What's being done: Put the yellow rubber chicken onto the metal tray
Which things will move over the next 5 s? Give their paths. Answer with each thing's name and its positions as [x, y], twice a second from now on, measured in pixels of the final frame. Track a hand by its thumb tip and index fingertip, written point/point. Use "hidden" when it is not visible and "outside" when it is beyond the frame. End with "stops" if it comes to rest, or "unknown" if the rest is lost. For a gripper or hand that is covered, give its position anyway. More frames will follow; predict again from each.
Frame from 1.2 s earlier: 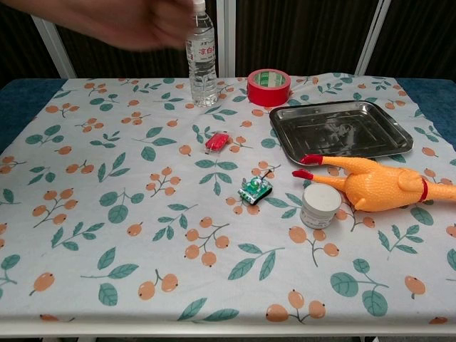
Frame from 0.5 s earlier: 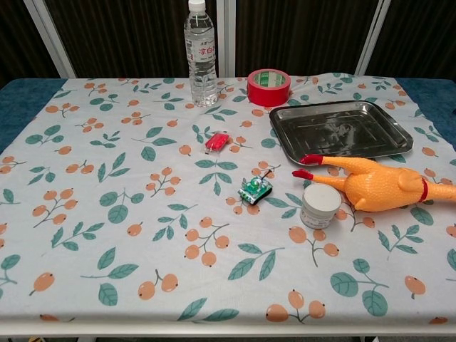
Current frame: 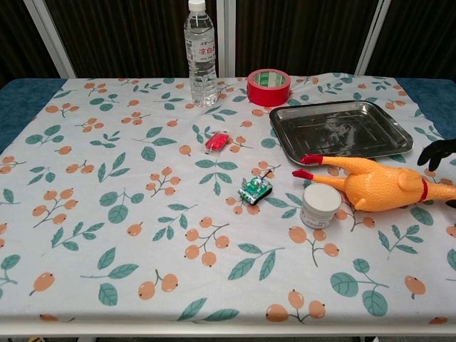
yellow rubber chicken: [390, 185] [381, 181] [362, 148] [274, 63] [180, 41] [157, 45] [148, 49] [149, 50] [151, 51] [149, 51] [150, 47]
small white jar: [320, 206] [320, 206] [309, 207] [316, 202] stops
left robot hand: outside outside outside [59, 76]/[63, 24] [98, 85]/[92, 33] [113, 95]/[125, 34] [134, 72]/[127, 30] [130, 83]/[122, 37] [126, 85]/[121, 39] [124, 84]/[121, 37] [121, 81]/[119, 32]
right robot hand: [446, 203]/[419, 164] [427, 195]/[413, 178] [413, 135]/[389, 123] [345, 48]/[313, 56] [221, 36]/[205, 30] [191, 41]/[182, 27] [185, 48]/[175, 32] [184, 48]/[175, 32] [190, 51]/[180, 34] [194, 52]/[182, 34] [199, 52]/[186, 34]

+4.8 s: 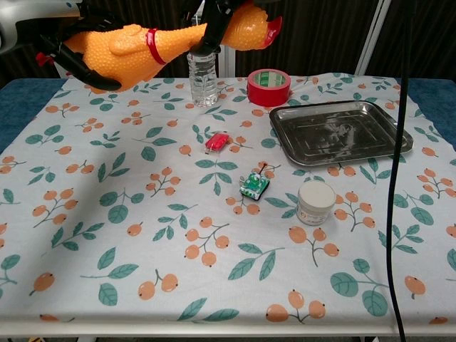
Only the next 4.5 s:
yellow rubber chicken: [149, 49] [152, 44] [153, 47] [162, 48] [223, 50] [333, 67] [356, 105] [364, 118] [368, 125] [369, 125]
left robot hand: [120, 86]/[122, 34] [123, 74]/[114, 30] [125, 78]/[118, 32] [116, 83]/[114, 35] [84, 76]/[70, 38] [41, 89]/[49, 4] [37, 93]/[43, 12] [36, 97]/[43, 17] [28, 90]/[35, 8] outside
right robot hand: [196, 51]/[184, 33] [203, 54]/[190, 37] [208, 55]/[194, 60] [218, 53]/[204, 58] [277, 56]/[260, 59] [386, 75]/[366, 74] [402, 113]/[378, 109] [406, 129]/[381, 112] [416, 120]/[391, 82] outside

